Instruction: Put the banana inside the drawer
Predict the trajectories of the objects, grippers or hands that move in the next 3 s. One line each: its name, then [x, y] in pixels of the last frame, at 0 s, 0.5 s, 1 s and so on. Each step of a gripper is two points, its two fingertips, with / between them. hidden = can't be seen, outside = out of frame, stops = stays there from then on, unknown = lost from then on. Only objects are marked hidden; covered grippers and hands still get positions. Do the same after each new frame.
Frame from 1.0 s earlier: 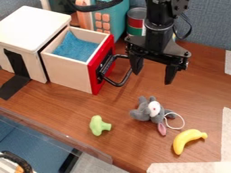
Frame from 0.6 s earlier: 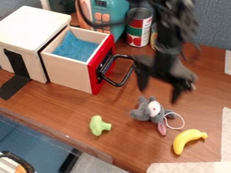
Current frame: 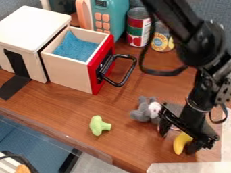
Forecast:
yellow toy banana: [187, 139] [183, 135] [162, 72] [122, 21] [105, 25] [98, 38] [90, 50]
black robot gripper: [162, 137]/[188, 153] [168, 137]/[185, 148] [152, 78]/[168, 81] [113, 30]/[129, 30] [93, 28]/[111, 27] [80, 33]/[102, 30] [67, 39]/[93, 34]

